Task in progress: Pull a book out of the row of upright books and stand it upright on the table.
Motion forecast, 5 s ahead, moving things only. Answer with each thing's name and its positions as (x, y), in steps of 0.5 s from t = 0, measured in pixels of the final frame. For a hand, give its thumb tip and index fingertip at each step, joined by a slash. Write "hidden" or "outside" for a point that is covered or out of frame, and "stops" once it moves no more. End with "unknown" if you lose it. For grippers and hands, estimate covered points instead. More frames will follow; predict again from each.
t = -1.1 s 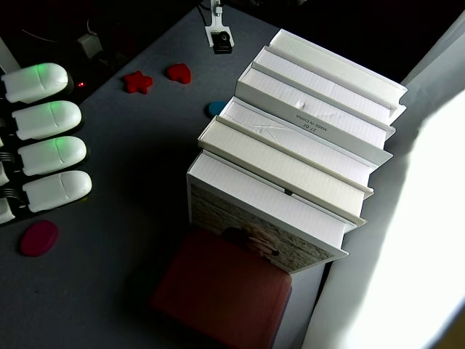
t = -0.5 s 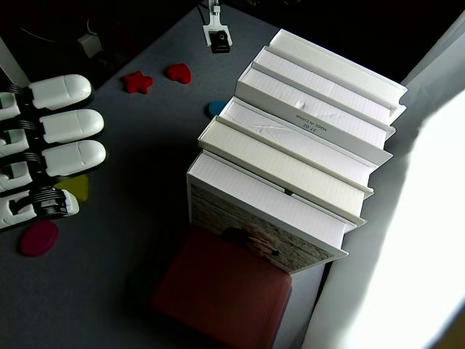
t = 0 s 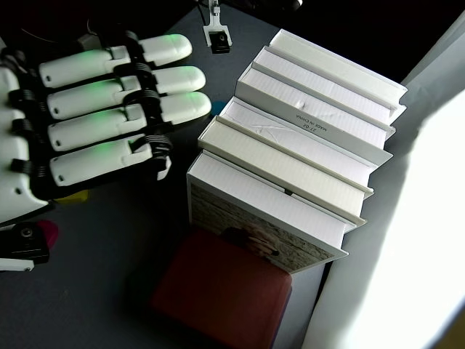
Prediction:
white book with dark cover: (285, 164) (285, 164) (277, 159) (227, 133) (209, 123) (199, 117) (197, 116) (197, 116) (195, 118) (188, 120) (157, 106)
left robot hand: (65, 171)/(161, 177) (149, 149)/(218, 174) (134, 131)/(211, 160) (59, 125)/(141, 134) (62, 111)/(143, 85) (84, 96)/(164, 29) (107, 97)/(169, 32) (121, 116)/(201, 28) (135, 125)/(193, 49) (139, 132)/(178, 51) (106, 112)/(151, 35)
right robot hand: (207, 0)/(296, 9) (204, 26)/(294, 17) (203, 25)/(292, 20) (204, 22)/(293, 17) (206, 22)/(295, 15) (207, 22)/(297, 13) (209, 24)/(295, 18) (209, 27)/(288, 29) (206, 34)/(284, 33) (206, 34)/(284, 33) (207, 30)/(281, 34)

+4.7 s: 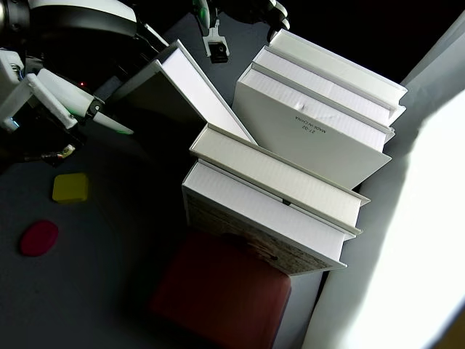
white book with dark cover: (183, 120) (140, 97) (98, 95) (67, 105) (97, 129) (133, 138) (143, 142) (122, 137) (118, 135) stops
left robot hand: (133, 132)/(171, 48) (88, 99)/(137, 26) (44, 74)/(84, 32) (20, 79)/(70, 48) (48, 98)/(149, 75) (89, 98)/(185, 81) (100, 101)/(212, 77) (52, 106)/(182, 99) (20, 80)/(150, 81) (0, 65)/(98, 70) (0, 189)/(70, 216)
right robot hand: (205, 35)/(283, 33) (208, 27)/(280, 35) (206, 31)/(280, 36) (214, 31)/(283, 35) (206, 26)/(280, 32) (209, 29)/(284, 29) (211, 32)/(286, 28) (210, 31)/(285, 28) (212, 32)/(285, 29) (208, 27)/(283, 33) (207, 16)/(285, 32)

